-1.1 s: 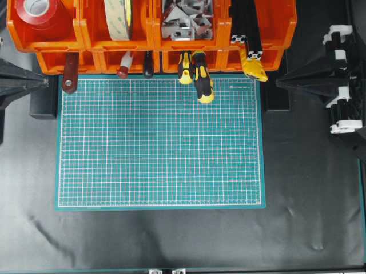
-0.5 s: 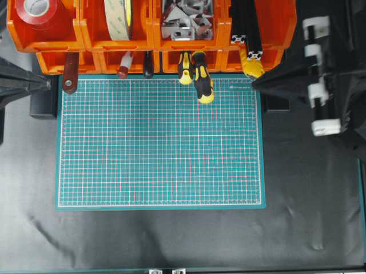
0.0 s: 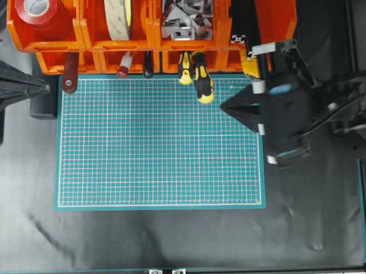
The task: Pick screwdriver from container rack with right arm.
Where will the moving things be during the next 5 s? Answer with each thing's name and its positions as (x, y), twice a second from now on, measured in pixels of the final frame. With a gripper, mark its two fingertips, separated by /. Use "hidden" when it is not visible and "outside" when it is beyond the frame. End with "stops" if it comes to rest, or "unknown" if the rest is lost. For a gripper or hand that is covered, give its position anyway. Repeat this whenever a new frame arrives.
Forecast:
large yellow-black screwdriver: (200, 63) (200, 63) (200, 63) (200, 63) (200, 63) (203, 63) (209, 65) (225, 83) (212, 116) (189, 154) (164, 164)
robot's left gripper: (46, 81)/(46, 86) (46, 83)/(45, 88) (47, 84)/(46, 89) (47, 89)/(47, 94) (44, 88)/(43, 93) (41, 87)/(40, 92) (36, 85)/(35, 90) (31, 83)/(30, 89) (25, 83)/(24, 88) (15, 80)/(14, 86) (12, 81)/(11, 87)
robot's right gripper: (220, 115)/(218, 108) (223, 110)/(223, 105) (218, 145)/(216, 123) (203, 132)/(199, 105) (198, 116)/(195, 90) (196, 111)/(195, 95) (203, 107)/(205, 90) (225, 129)/(227, 116) (234, 174)/(236, 165) (216, 241)/(214, 234) (183, 202)/(176, 194)

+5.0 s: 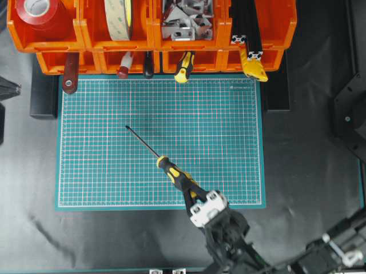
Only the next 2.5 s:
large yellow-black screwdriver: (163, 163) (158, 134) (155, 130) (156, 133) (157, 136) (154, 142)
robot's right gripper: (183, 201)/(176, 193) (177, 172)/(169, 162) (176, 171)/(167, 161) (181, 180)/(171, 169) (187, 188)/(176, 173) (187, 203)/(178, 185)

